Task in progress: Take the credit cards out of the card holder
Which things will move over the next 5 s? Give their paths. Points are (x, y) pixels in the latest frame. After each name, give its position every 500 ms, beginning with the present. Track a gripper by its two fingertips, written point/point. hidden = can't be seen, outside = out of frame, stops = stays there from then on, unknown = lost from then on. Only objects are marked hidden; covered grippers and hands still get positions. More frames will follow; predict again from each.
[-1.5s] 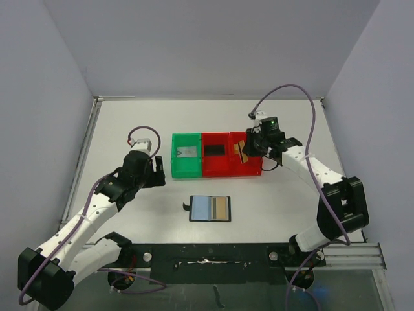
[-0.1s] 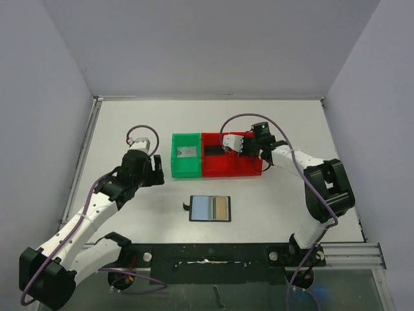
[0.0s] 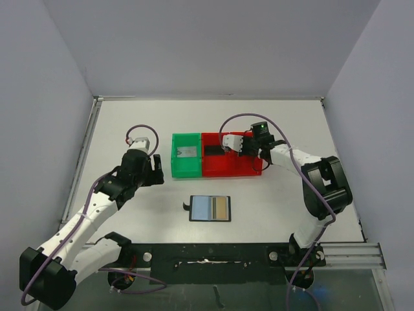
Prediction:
robot's left gripper: (146, 175)/(162, 174) (146, 175)/(163, 173) (147, 176)/(163, 174) (148, 176)/(164, 175) (150, 173)/(166, 173) (173, 181)/(185, 178) (191, 191)/(201, 187) (194, 192)/(203, 189) (198, 198)/(206, 196) (203, 205)/(210, 203) (204, 205)/(211, 203)
robot's right gripper: (245, 146)/(245, 146) (244, 147)/(245, 145) (245, 152)/(246, 146) (245, 131)/(251, 122) (247, 145)/(268, 139) (228, 186)/(241, 191) (222, 197)/(235, 203) (217, 199)/(228, 205) (218, 204)/(225, 207) (221, 201)/(227, 203) (220, 206)/(223, 207)

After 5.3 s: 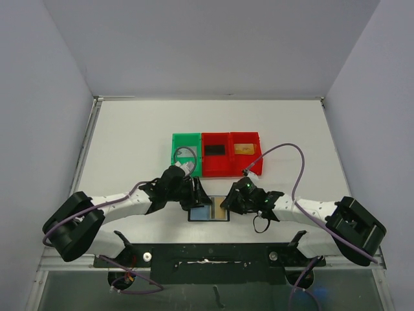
black card holder: (209, 209) (208, 209) (207, 210) (207, 211) (206, 211) (205, 211) (203, 211) stops
gold credit card: (218, 208) (218, 208) (217, 208) (216, 208) (215, 209) (214, 209) (212, 210) (211, 210) stops
robot's left gripper: (205, 205)/(212, 203) (210, 207)/(214, 206) (209, 209)/(211, 208) (210, 210)/(210, 210) (208, 210)/(208, 210) (206, 211)/(206, 211) (203, 211)/(203, 211) (200, 211)/(200, 211) (200, 211)/(202, 210) (200, 210)/(204, 208) (202, 212)/(202, 212)
robot's right gripper: (221, 205)/(224, 207) (221, 206)/(224, 207) (220, 206)/(223, 207) (220, 205)/(222, 207) (220, 205)/(223, 207) (214, 201)/(217, 202) (215, 205)/(217, 206) (215, 206)/(218, 207) (213, 202)/(215, 203) (211, 205)/(213, 206) (211, 205)/(213, 206)

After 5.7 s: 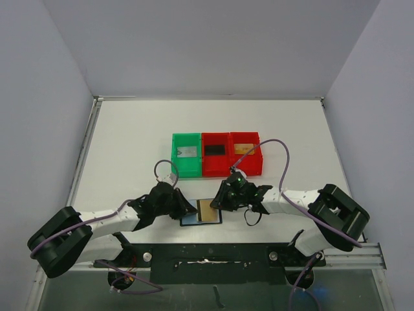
gold credit card: (204, 211) (203, 211) (201, 211) (201, 211) (201, 211) (201, 211) (202, 210) (202, 210) (201, 209) (200, 207) (201, 202)
robot's right gripper: (210, 205)/(212, 206) (209, 205)/(212, 205) (203, 209)/(205, 209) (202, 209)/(205, 210) (203, 209)/(205, 210) (203, 209)/(205, 210) (203, 208)/(206, 209) (203, 208)/(206, 209) (207, 208)/(210, 209) (207, 205)/(214, 208) (215, 197)/(224, 201)

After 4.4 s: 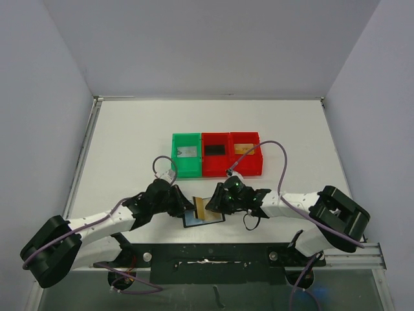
gold credit card: (199, 208) (201, 204) (204, 200) (211, 197) (213, 196) (214, 196) (214, 195) (222, 188) (235, 174) (249, 158) (272, 142)
robot's left gripper: (196, 208)/(196, 208) (197, 203)/(197, 203) (199, 200)/(199, 200) (206, 199)/(206, 199) (208, 197)/(208, 197) (208, 197)/(208, 197) (208, 196)/(209, 196) (198, 184)/(206, 183) (164, 175)/(180, 173) (123, 167)/(139, 160) (125, 171)/(140, 165)
robot's right gripper: (206, 207)/(211, 209) (212, 194)/(221, 198) (220, 193)/(227, 197) (218, 192)/(222, 194) (214, 194)/(215, 194) (215, 196)/(215, 196) (215, 194)/(215, 194) (223, 188)/(223, 188) (236, 175)/(236, 175) (252, 161)/(252, 161) (273, 143)/(273, 143)

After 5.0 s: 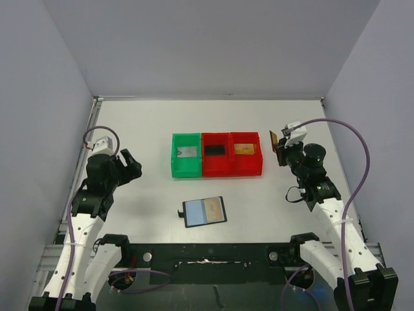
gold credit card: (274, 142) (243, 148) hidden (240, 150) hidden hidden hidden hidden (244, 148) stops
robot's left gripper: (124, 171)/(140, 164) (129, 171)/(144, 165) (131, 170)/(146, 165) (131, 169)/(146, 165) (131, 169)/(146, 164) (131, 169)/(146, 164) (131, 168)/(146, 164) (131, 169)/(146, 164) (132, 169)/(147, 164) (137, 171)/(152, 167) (173, 185)/(185, 182)
robot's right gripper: (275, 144)/(275, 144) (254, 145)/(254, 145) (247, 149)/(247, 149) (247, 147)/(247, 147) (243, 147)/(243, 147) (243, 147)/(243, 146) (243, 150)/(243, 146) (242, 153)/(244, 145) (245, 134)/(254, 120) (244, 155)/(264, 145) (237, 179)/(248, 183)

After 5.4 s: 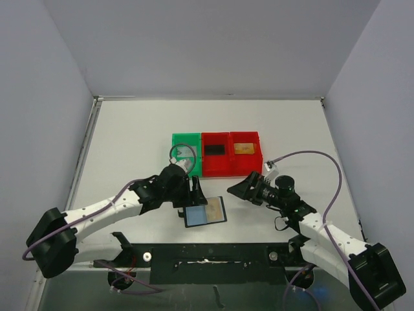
robot's left gripper: (194, 204)/(206, 202) (191, 208)/(199, 206) (186, 213)/(193, 212) (186, 214)/(191, 213) (187, 214)/(190, 213) (188, 213)/(191, 213) stops
robot's right gripper: (228, 189)/(238, 194) (215, 197)/(226, 202) (211, 200)/(220, 204) (210, 203)/(218, 206) (210, 204)/(218, 206) (208, 205)/(216, 207) (204, 201)/(211, 204) (207, 202)/(217, 204) (208, 206)/(214, 207) stops

